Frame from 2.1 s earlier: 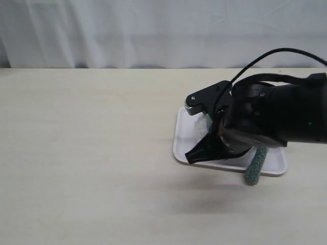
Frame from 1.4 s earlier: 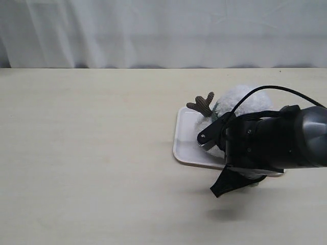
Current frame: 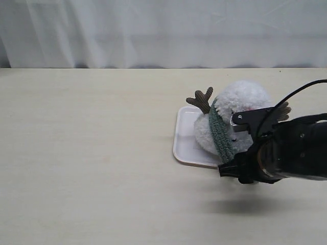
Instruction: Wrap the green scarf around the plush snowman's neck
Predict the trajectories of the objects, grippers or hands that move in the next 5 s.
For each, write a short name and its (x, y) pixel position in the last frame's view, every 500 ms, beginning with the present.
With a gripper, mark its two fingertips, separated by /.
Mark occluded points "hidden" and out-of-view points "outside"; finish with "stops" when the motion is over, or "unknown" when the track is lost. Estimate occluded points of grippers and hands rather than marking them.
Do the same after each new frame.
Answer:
robot's right gripper: (241, 169)/(268, 165) (244, 166)/(267, 165) (238, 153)/(240, 153) (208, 159)/(227, 159) (200, 172)/(225, 171) (212, 174)/(214, 174) (231, 170)/(233, 169) (222, 170)/(230, 169) (231, 159)/(255, 155) (273, 94)/(302, 90) outside

